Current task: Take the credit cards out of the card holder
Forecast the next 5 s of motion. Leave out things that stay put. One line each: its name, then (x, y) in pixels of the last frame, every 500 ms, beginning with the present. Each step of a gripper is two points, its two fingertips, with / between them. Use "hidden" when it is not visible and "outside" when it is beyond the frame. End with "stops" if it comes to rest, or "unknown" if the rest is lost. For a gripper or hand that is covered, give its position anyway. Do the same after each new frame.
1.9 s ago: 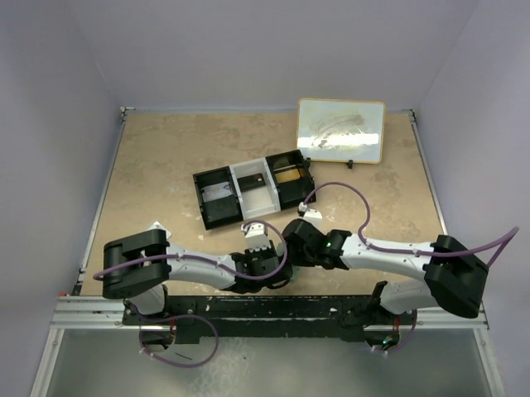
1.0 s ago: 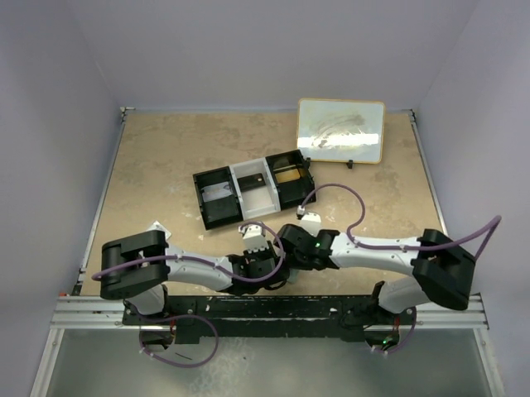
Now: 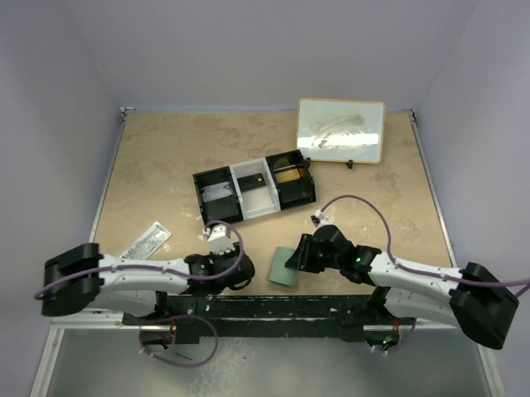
green card holder: (283, 266) (274, 264) (272, 264) (273, 265) (274, 264) (274, 264) (276, 264) (279, 266) (279, 266) (274, 269) (269, 272)
robot's left gripper: (240, 267)/(251, 264) (238, 266)/(254, 261) (242, 253)/(257, 248) (251, 251)/(266, 248) (256, 255)/(270, 254) (253, 255)/(265, 253) (259, 252)/(268, 249) (257, 252)/(270, 249) (252, 265)/(267, 261) (261, 268)/(272, 262) (264, 268)/(267, 266)
robot's right gripper: (286, 264)/(293, 265) (271, 247)/(286, 248) (273, 247)/(286, 253) (270, 252)/(281, 260) (272, 260)/(281, 267) (273, 263)/(278, 266) (282, 265)/(282, 265) (279, 247)/(288, 252) (282, 258)/(294, 260) (278, 265)/(283, 266) (277, 266)/(283, 268)

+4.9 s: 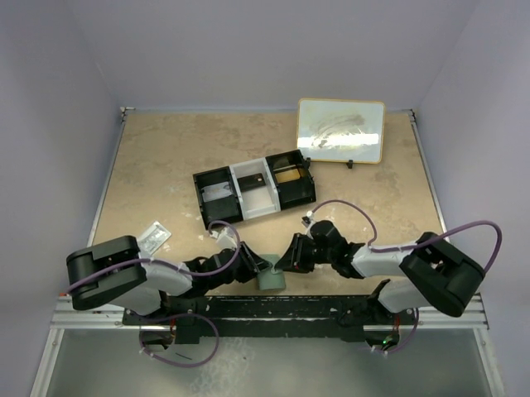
green card holder: (270, 272) (265, 270) (263, 269) (260, 267) (258, 268) (257, 268) (256, 268) (255, 268) (255, 268) (259, 268) (265, 271)
robot's left gripper: (265, 269)/(271, 265) (262, 264)/(265, 263) (261, 260)/(265, 259) (257, 260)/(261, 259) (256, 261)/(260, 260) (255, 260)/(259, 259) (255, 260)/(258, 259) (254, 260)/(258, 259) (252, 259)/(255, 259) (262, 260)/(265, 259) (267, 262)/(271, 261)
robot's right gripper: (276, 267)/(280, 269) (276, 252)/(285, 259) (273, 260)/(283, 271) (260, 257)/(268, 268) (262, 260)/(267, 269) (260, 266)/(267, 277) (266, 264)/(272, 277) (260, 259)/(267, 272) (261, 264)/(261, 264) (273, 259)/(273, 259) (281, 262)/(281, 262)

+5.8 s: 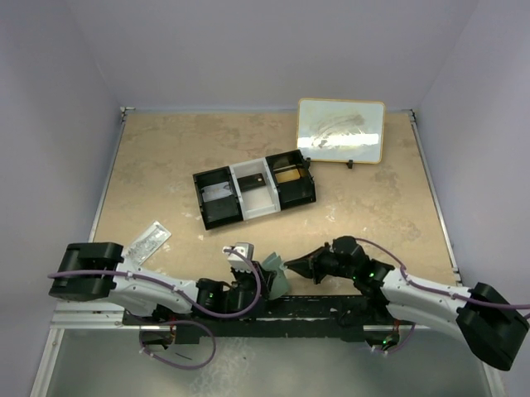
green card holder: (274, 275) (262, 273) (261, 270) (261, 270) (261, 270) (260, 270) (262, 254) (259, 257) (273, 256) (281, 259) (284, 260)
robot's left gripper: (271, 271)/(275, 271) (259, 267)/(262, 267) (257, 262)/(261, 262) (259, 263)/(262, 263) (259, 264)/(262, 264) (256, 264)/(261, 263) (230, 261)/(245, 258) (221, 254)/(236, 250) (233, 253)/(249, 250) (249, 254)/(265, 252) (259, 256)/(276, 256)
robot's right gripper: (286, 264)/(286, 264) (286, 249)/(293, 260) (268, 254)/(278, 250) (268, 264)/(275, 260) (269, 259)/(271, 258) (273, 260)/(273, 260) (273, 251)/(273, 251) (264, 249)/(264, 249) (295, 268)/(295, 268) (305, 270)/(305, 270) (304, 268)/(304, 268)

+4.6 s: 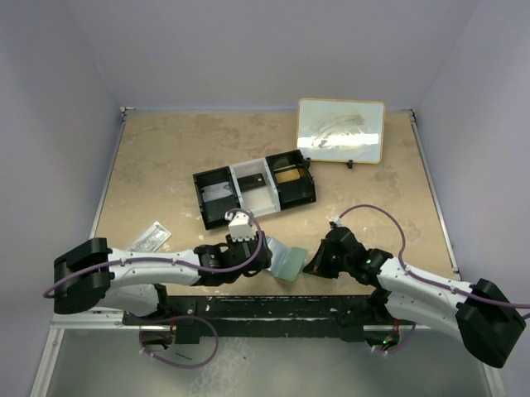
robot's left gripper: (254, 253)/(270, 253) (260, 256)/(276, 257) (274, 258)/(286, 258) (288, 266)/(294, 267) (289, 267)/(296, 268) (284, 267)/(294, 269) (261, 251)/(273, 253) (262, 257)/(266, 258) (264, 260)/(266, 260) stops
robot's right gripper: (305, 270)/(305, 270) (303, 268)/(303, 268) (302, 266)/(302, 266) (305, 260)/(310, 262) (296, 241)/(301, 243) (289, 261)/(290, 262) (286, 260)/(288, 261) (282, 258)/(285, 260) (279, 256)/(281, 257) (284, 253)/(284, 253) (291, 252)/(294, 253)

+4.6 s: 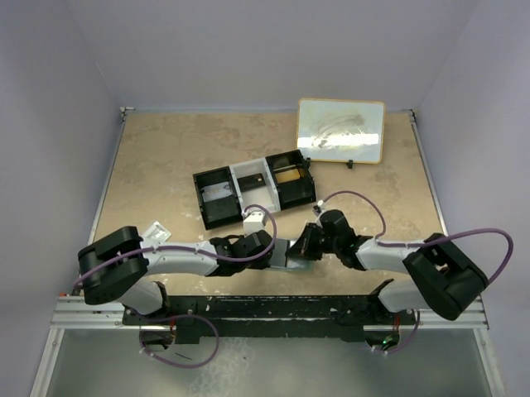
robot's left gripper: (266, 259)/(268, 259) (267, 259)/(268, 259) (267, 259)/(268, 260) (266, 259)/(268, 259) (266, 259)/(268, 259) (259, 251)/(266, 252) (272, 254)/(275, 254) (273, 255)/(275, 255) (272, 255)/(274, 255) (270, 256)/(273, 257) (277, 250)/(281, 251)
robot's right gripper: (287, 253)/(287, 253) (291, 252)/(294, 253) (289, 252)/(290, 252) (297, 249)/(297, 249) (297, 248)/(300, 249) (291, 247)/(296, 249) (289, 251)/(294, 253) (288, 253)/(290, 254) (295, 253)/(295, 253) stops

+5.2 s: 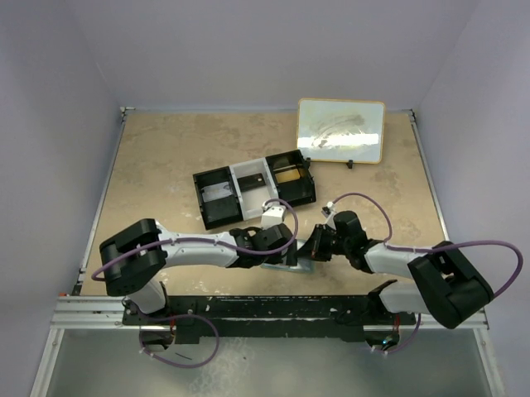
black credit card: (288, 252) (288, 252) (288, 252) (287, 251) (286, 252) (287, 252) (295, 253) (298, 253) (300, 245) (304, 227) (304, 214)
robot's left gripper: (276, 253)/(279, 253) (276, 255)/(278, 255) (276, 255)/(278, 256) (276, 255)/(278, 256) (276, 255)/(278, 256) (276, 255)/(278, 256) (275, 256)/(277, 256) (275, 256)/(277, 256) (275, 256)/(277, 256) (263, 255)/(275, 256) (228, 225)/(248, 225)
robot's right gripper: (296, 254)/(296, 254) (293, 252)/(296, 253) (291, 251)/(293, 252) (291, 249)/(293, 250) (289, 253)/(291, 254) (292, 251)/(292, 251) (302, 249)/(302, 249) (300, 253)/(302, 254) (298, 250)/(298, 250) (308, 224)/(308, 224) (303, 211)/(303, 211)

